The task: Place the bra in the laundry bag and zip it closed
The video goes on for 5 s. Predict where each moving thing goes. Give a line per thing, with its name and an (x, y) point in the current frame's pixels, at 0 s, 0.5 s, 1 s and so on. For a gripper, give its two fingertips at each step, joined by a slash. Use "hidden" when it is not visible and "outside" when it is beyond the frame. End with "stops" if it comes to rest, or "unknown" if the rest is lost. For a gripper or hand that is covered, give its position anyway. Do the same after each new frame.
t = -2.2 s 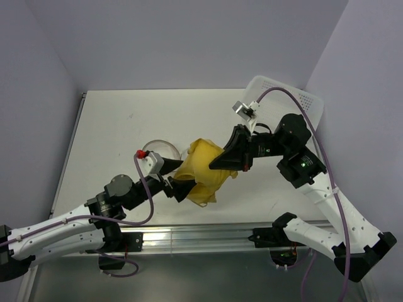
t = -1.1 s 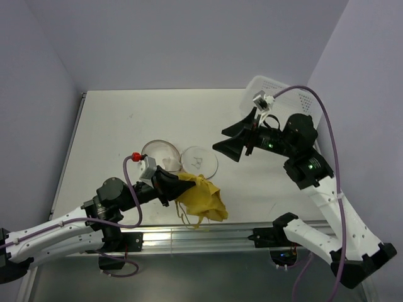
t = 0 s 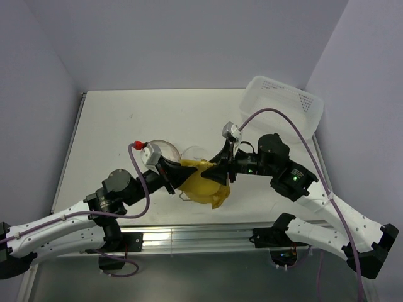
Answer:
yellow bra: (203, 184) (191, 166) (174, 140) (167, 132) (166, 143) (167, 154) (169, 163) (170, 162) (168, 167) (166, 171) (166, 172)
round white mesh laundry bag: (178, 162) (178, 162) (178, 162) (178, 163) (178, 164) (179, 165) (180, 165) (179, 166) (171, 167) (171, 172) (170, 174)
robot's left gripper: (196, 167)/(196, 167) (149, 156)/(163, 156) (138, 170)/(148, 166) (138, 162)/(146, 157) (145, 158)/(145, 158) (148, 157)/(148, 157) (149, 155)/(149, 155) (158, 154)/(158, 154) (160, 162)/(160, 162) (159, 161)/(159, 161) (146, 163)/(161, 160)
robot's right gripper: (201, 174)/(203, 166) (195, 156)/(195, 156) (175, 122)/(175, 122) (172, 113)/(172, 113) (170, 132)/(170, 132) (168, 140)/(168, 140) (172, 156)/(172, 156) (158, 152)/(158, 152) (161, 158)/(161, 158) (157, 165)/(157, 165) (168, 165)/(168, 165)

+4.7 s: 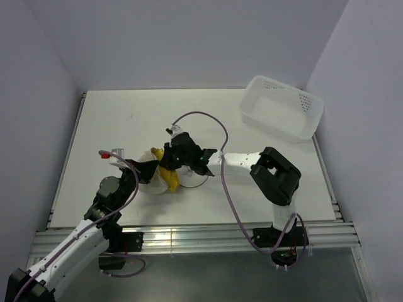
yellow bra: (166, 170) (166, 175) (166, 176) (166, 177) (167, 177) (165, 179) (160, 180) (167, 175) stops
round white mesh laundry bag: (171, 172) (169, 176) (169, 177) (169, 177) (172, 176) (177, 180) (172, 180) (175, 174) (176, 173) stops
robot's left gripper: (157, 161)/(157, 161) (132, 151)/(143, 145) (135, 157)/(149, 155) (139, 160)/(141, 159) (149, 148)/(149, 148) (159, 155)/(159, 155) (160, 155)/(160, 155) (155, 155)/(155, 155) (154, 154)/(154, 154) (154, 154)/(154, 154) (144, 156)/(153, 152)
robot's right gripper: (161, 164)/(161, 164) (169, 168)/(169, 168) (168, 170)/(168, 170) (168, 169)/(168, 169) (167, 170)/(167, 170) (161, 164)/(161, 164) (157, 165)/(157, 165) (159, 161)/(177, 159) (197, 169)/(205, 168) (216, 168)/(226, 168) (217, 167)/(217, 167)

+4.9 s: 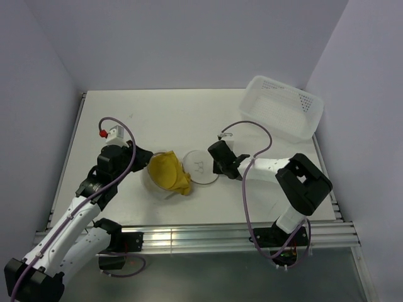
round white mesh laundry bag: (178, 172) (178, 170) (183, 165) (185, 163) (185, 162) (185, 161) stops
robot's left gripper: (148, 154)/(151, 153) (152, 149)/(155, 148) (171, 171)/(181, 172) (174, 168)/(187, 171) (180, 165)/(182, 166) (168, 161)/(168, 161) (160, 164)/(168, 163) (169, 164)/(180, 165) (180, 169)/(180, 169) (165, 164)/(167, 164) (157, 147)/(175, 146)
robot's right gripper: (218, 167)/(218, 167) (216, 161)/(216, 161) (220, 149)/(220, 149) (221, 148)/(221, 148) (219, 149)/(219, 149) (221, 146)/(221, 146) (221, 144)/(221, 144) (218, 145)/(218, 145) stops

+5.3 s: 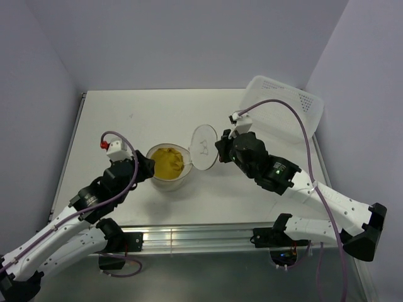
yellow bra: (167, 163) (175, 162) hidden hidden hidden hidden hidden hidden hidden hidden hidden
round white mesh laundry bag: (182, 159) (188, 157) (190, 160) (190, 162) (193, 159) (193, 157) (190, 156) stops
robot's left gripper: (140, 163)/(153, 160) (154, 162)/(155, 162) (166, 155)/(166, 155) (166, 151)/(166, 151) (179, 139)/(179, 139) (181, 136)/(182, 136) (175, 137)/(190, 136) (191, 173)/(203, 176) (197, 181)/(207, 183) (195, 179)/(205, 181) (198, 176)/(204, 177)
robot's right gripper: (216, 143)/(216, 143) (222, 138)/(222, 138) (189, 140)/(192, 139) (211, 145)/(220, 145) (213, 152)/(224, 156) (211, 160)/(220, 166) (210, 159)/(215, 164) (207, 158)/(212, 163) (205, 164)/(209, 167) (204, 165)/(205, 166) (203, 165)/(204, 165)

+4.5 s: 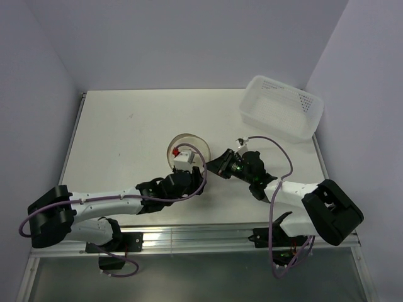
round white mesh laundry bag: (189, 157) (189, 156) (190, 155) (192, 155) (192, 157) (194, 156) (195, 157) (195, 156) (193, 155) (178, 159) (180, 158)
robot's left gripper: (196, 179)/(206, 180) (198, 176)/(204, 177) (199, 174)/(199, 174) (177, 170)/(177, 170) (188, 170)/(189, 170) (196, 169)/(196, 169) (197, 170)/(197, 170) (198, 171)/(198, 171) (185, 171)/(185, 171) (178, 170)/(178, 170) (190, 173)/(190, 173)
robot's right gripper: (203, 165)/(205, 166) (203, 165)/(204, 165) (203, 165)/(203, 166) (208, 157)/(209, 157) (207, 151)/(217, 154) (201, 165)/(208, 167) (203, 163)/(203, 163) (202, 162)/(204, 162) (211, 155)/(211, 155) (199, 139)/(206, 141) (195, 167)/(204, 168)

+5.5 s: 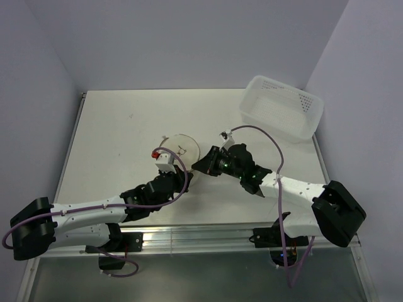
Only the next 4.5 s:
robot's left gripper: (192, 173)/(192, 173) (176, 173)/(176, 173) (179, 173)/(179, 173) (187, 170)/(187, 170) (184, 171)/(184, 171) (175, 171)/(175, 171) (188, 168)/(188, 168) (190, 169)/(190, 169) (185, 171)/(185, 171) (171, 175)/(171, 175)
robot's right gripper: (192, 165)/(194, 166) (197, 151)/(197, 151) (191, 147)/(202, 148) (188, 162)/(197, 163) (189, 160)/(189, 160) (187, 150)/(191, 150) (193, 161)/(203, 162) (190, 162)/(197, 164) (191, 161)/(191, 161) (201, 153)/(201, 153)

